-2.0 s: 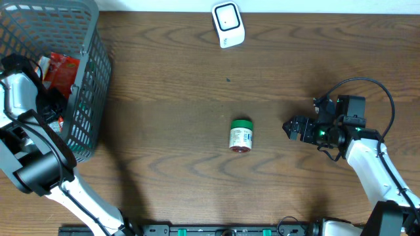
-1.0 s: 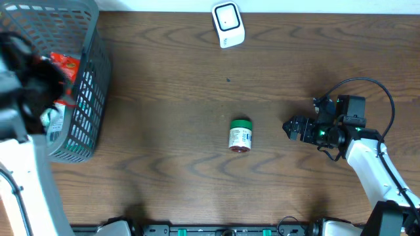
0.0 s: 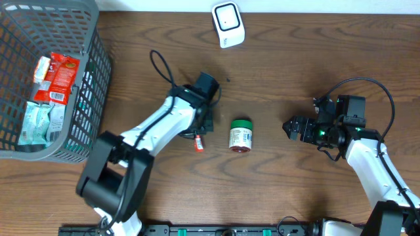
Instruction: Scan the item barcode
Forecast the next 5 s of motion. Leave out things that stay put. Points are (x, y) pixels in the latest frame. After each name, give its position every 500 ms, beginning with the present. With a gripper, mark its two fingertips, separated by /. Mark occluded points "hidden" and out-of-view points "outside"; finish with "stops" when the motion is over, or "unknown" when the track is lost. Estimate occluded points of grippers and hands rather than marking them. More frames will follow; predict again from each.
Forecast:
robot's left gripper: (194, 130)/(198, 130) (200, 132)/(214, 131) (197, 116)/(216, 116) (163, 113)/(190, 108) (162, 113)/(190, 108) (162, 113)/(190, 108) (163, 107)/(190, 101) (191, 117)/(192, 117) (133, 43)/(141, 41) (2, 37)/(23, 17) (27, 50)/(52, 40)

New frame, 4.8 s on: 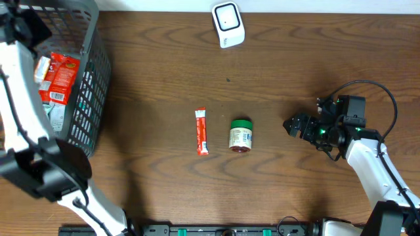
red snack pouch: (58, 79) (58, 79) (58, 79) (58, 79) (58, 79) (59, 79) (64, 78) (91, 74) (118, 70) (155, 96) (176, 119)
robot's left gripper: (16, 42)/(38, 30) (47, 69)/(72, 64) (54, 77)/(76, 73) (55, 77)/(75, 74) (48, 77)/(74, 72) (54, 86)/(75, 81) (59, 83)/(62, 82) (18, 49)/(21, 47) (74, 64)/(79, 62) (162, 113)/(166, 112) (177, 124)/(180, 123)

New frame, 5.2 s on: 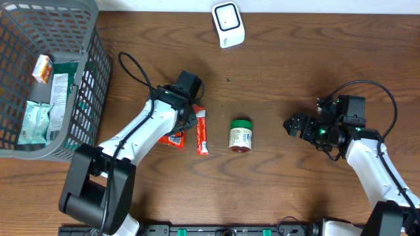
red stick sachet: (201, 131) (201, 131) (201, 131) (201, 131) (202, 131) (206, 133) (211, 134) (222, 137) stops
red snack pouch: (179, 122) (181, 125) (181, 125) (181, 125) (182, 125) (188, 127) (193, 128) (203, 132) stops
robot's left gripper: (174, 126)/(183, 123) (187, 102)/(188, 102) (187, 120)/(188, 120) (185, 121)/(187, 120) (163, 107)/(166, 106) (165, 120)/(167, 119) (176, 126)/(179, 126) (186, 130)/(190, 129) (181, 124)/(191, 123) (77, 46)/(110, 32) (16, 83)/(45, 61)

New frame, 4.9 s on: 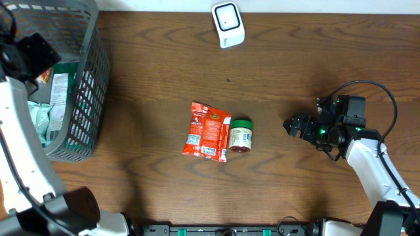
robot's left gripper: (15, 79)/(47, 56) (36, 111)/(62, 95) (36, 119)/(62, 106) (31, 126)/(54, 112) (40, 122)/(49, 117) (39, 117)/(40, 117) (4, 88)/(5, 87) (30, 59)/(31, 58) (21, 72)/(47, 56) (18, 88)/(44, 67) (62, 129)/(83, 112)

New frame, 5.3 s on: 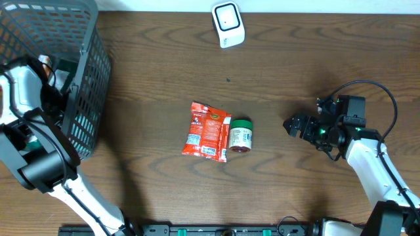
mint green wipes packet: hidden hidden hidden hidden hidden hidden hidden hidden hidden (43, 111) (89, 124)
robot's left gripper: (70, 135)/(91, 118) (78, 119)/(79, 118) (58, 119)/(78, 100) (73, 139)/(91, 118) (79, 132)/(83, 126) (55, 126)/(70, 102) (76, 125)/(92, 101) (81, 125)/(92, 111) (78, 116)/(79, 114) (27, 90)/(28, 88) (37, 97)/(39, 94)

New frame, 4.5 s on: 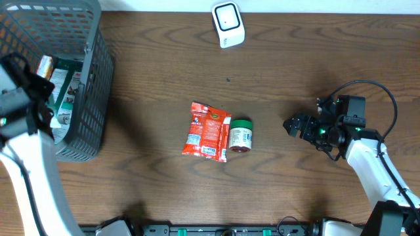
mint green wipes packet: (43, 111) (89, 124) (135, 134) (165, 133) (166, 132) stops
robot's left gripper: (27, 90)/(28, 88) (37, 97)/(39, 94) (134, 118)/(136, 117) (169, 115)/(170, 114) (162, 122)/(180, 110) (168, 119)/(169, 119) (176, 126)/(177, 126) (171, 117)/(182, 115) (172, 140)/(173, 139) (169, 140)/(182, 137) (154, 126)/(166, 124)

